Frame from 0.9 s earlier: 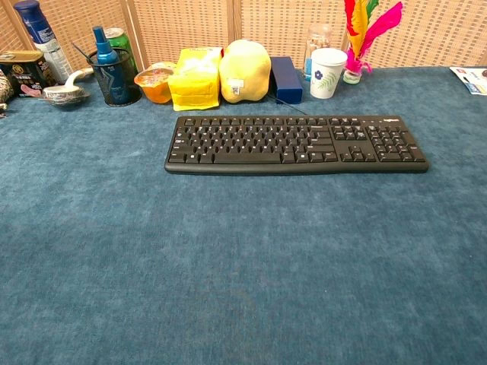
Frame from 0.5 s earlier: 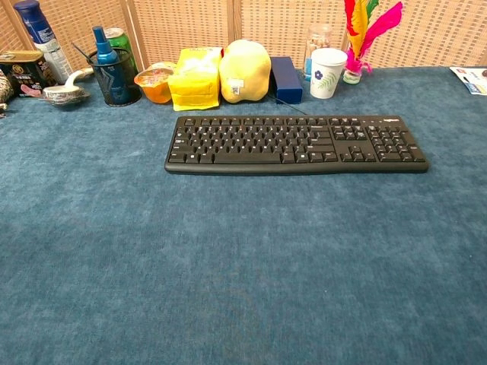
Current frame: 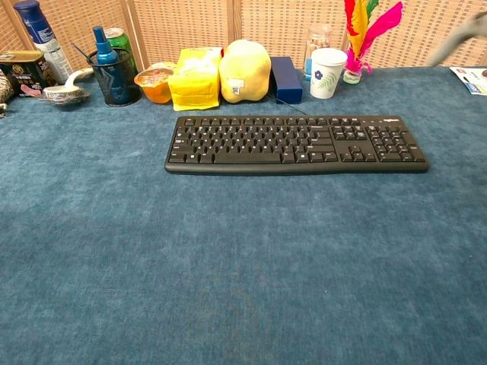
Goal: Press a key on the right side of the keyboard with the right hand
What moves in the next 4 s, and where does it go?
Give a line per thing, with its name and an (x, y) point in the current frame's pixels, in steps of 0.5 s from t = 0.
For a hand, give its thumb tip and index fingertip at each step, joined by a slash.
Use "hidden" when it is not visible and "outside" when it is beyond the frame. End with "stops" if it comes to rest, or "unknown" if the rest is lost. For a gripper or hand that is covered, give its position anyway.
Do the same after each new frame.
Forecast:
right robot hand: (485, 75)/(429, 65) (378, 94)/(333, 91) (364, 119)/(331, 119) (371, 131)/(342, 131) (371, 134)/(342, 135) (373, 129)/(344, 130) (379, 98)/(351, 98) (429, 83)/(398, 63) outside

